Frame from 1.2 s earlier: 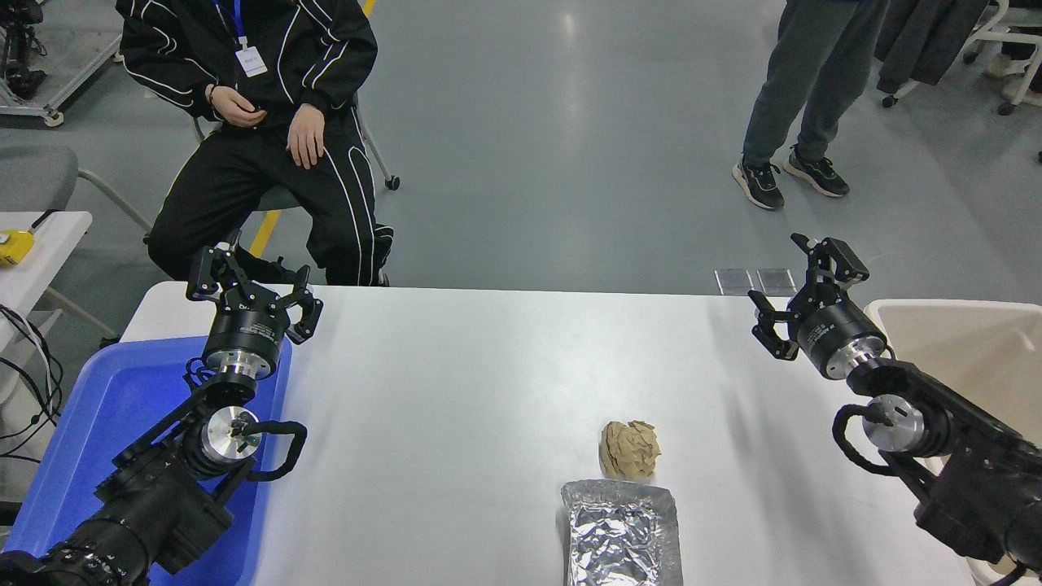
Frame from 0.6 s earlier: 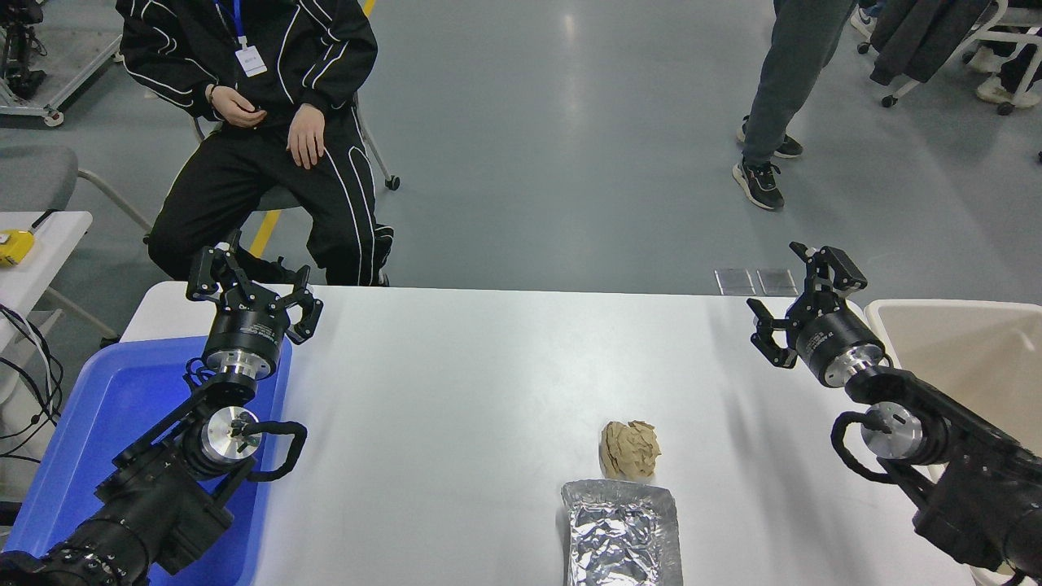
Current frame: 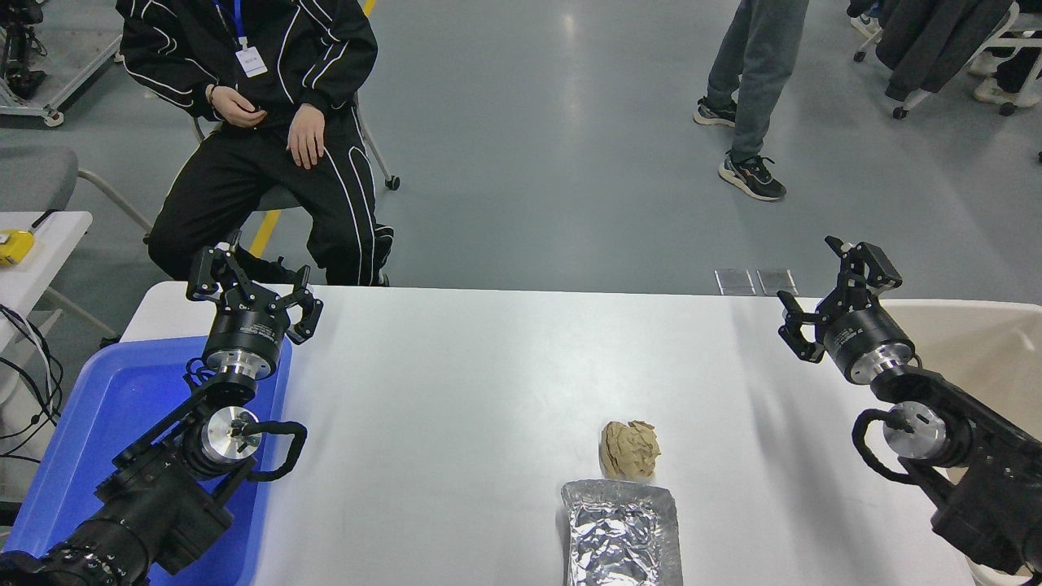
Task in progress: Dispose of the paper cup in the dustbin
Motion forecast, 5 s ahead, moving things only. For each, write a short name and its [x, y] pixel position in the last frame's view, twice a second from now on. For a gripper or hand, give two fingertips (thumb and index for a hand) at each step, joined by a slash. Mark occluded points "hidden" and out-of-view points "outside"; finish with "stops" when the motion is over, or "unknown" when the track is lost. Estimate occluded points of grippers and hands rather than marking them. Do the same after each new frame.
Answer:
human hand on the left: [252, 107]/[265, 114] [252, 107]/[265, 114] [253, 107]/[265, 114] [254, 105]/[266, 111] [257, 92]/[270, 98] [267, 76]/[278, 83] [264, 83]/[275, 90] [256, 105]/[267, 111] [248, 124]/[260, 129] [243, 135]/[256, 139] [174, 13]/[181, 11]
human hand on the right: [290, 150]/[298, 164] [290, 150]/[298, 164] [289, 150]/[297, 164] [285, 146]/[294, 161] [286, 134]/[293, 149] [289, 117]/[296, 132] [286, 123]/[291, 139] [283, 142]/[287, 158] [282, 158]/[285, 173] [283, 164]/[286, 180] outside
robot's right gripper: [831, 235]/[785, 284] [844, 229]/[797, 278] [867, 235]/[821, 285] [881, 222]/[834, 273] [877, 167]/[855, 229] [790, 272]/[822, 306] [779, 422]/[824, 435] [702, 516]/[745, 514] [665, 545]/[707, 541] [635, 570]/[676, 565] [634, 571]/[676, 567]

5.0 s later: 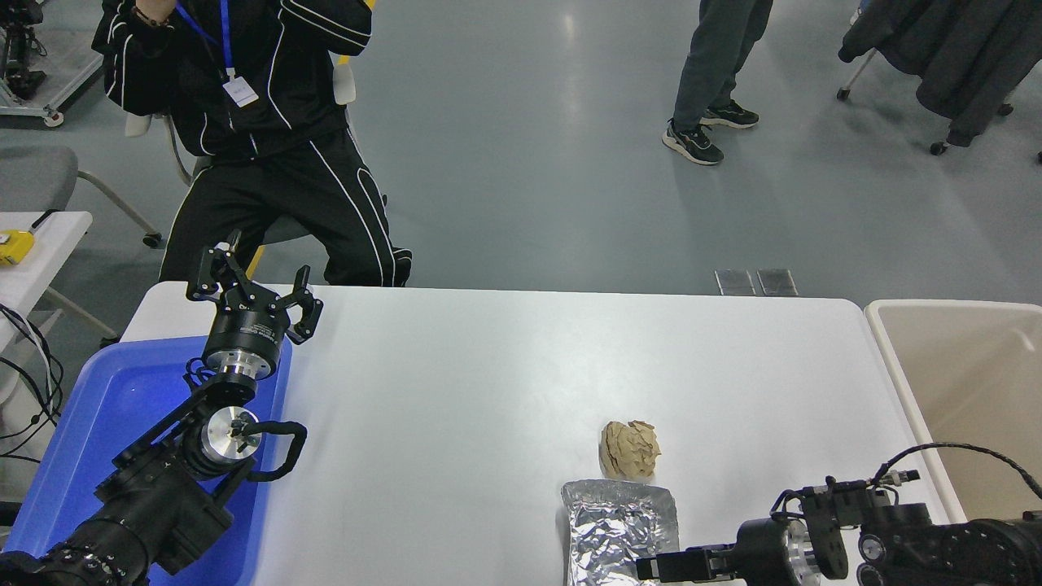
robot's right gripper: [634, 571]/[676, 567] [635, 571]/[677, 567] [636, 571]/[678, 566] [637, 571]/[679, 566] [638, 565]/[680, 562] [666, 413]/[703, 433] [758, 227]/[771, 273] [898, 166]/[878, 226] [1017, 195]/[982, 255] [1030, 209]/[994, 269] [1015, 209]/[979, 268]

